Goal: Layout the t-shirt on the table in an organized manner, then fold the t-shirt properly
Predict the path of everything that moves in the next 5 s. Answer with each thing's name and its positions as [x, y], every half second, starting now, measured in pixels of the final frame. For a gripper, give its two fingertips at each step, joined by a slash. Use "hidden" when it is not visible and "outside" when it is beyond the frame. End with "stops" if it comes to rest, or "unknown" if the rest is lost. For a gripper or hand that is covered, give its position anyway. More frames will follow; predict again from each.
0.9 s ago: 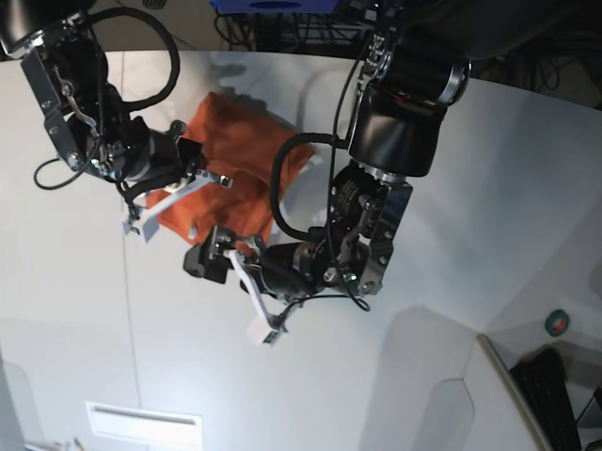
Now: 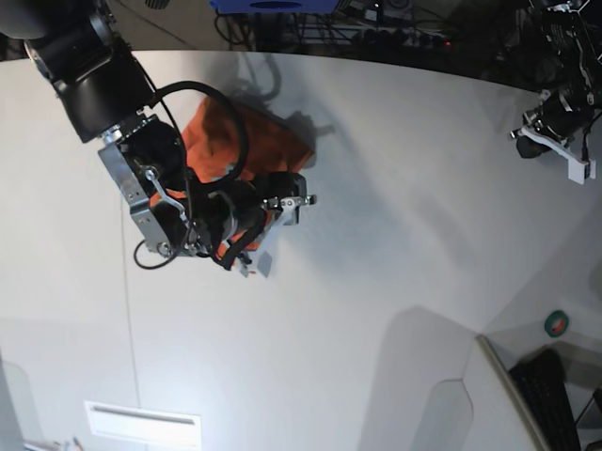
orange t-shirt: [229, 184] [229, 184] [229, 184] [229, 184] [229, 184] [229, 184] [229, 184] [229, 184] [227, 179] [224, 172] [224, 170]
robot's left gripper: [522, 155]/[521, 156] [517, 156]/[517, 156] [515, 155]/[515, 155] [515, 156]/[515, 156] [516, 161]/[515, 161] [484, 169]/[484, 169] [413, 187]/[413, 187] [305, 216]/[305, 216] [292, 143]/[291, 143] [384, 157]/[384, 157] [423, 60]/[423, 59]
robot's right gripper: [301, 198]/[273, 197] [280, 197]/[252, 196] [267, 196]/[267, 196] [269, 198]/[268, 198] [235, 206]/[234, 206] [230, 206]/[229, 205] [227, 246]/[213, 244] [146, 194]/[146, 194] [157, 180]/[156, 180] [127, 152]/[127, 152] [128, 6]/[128, 6]

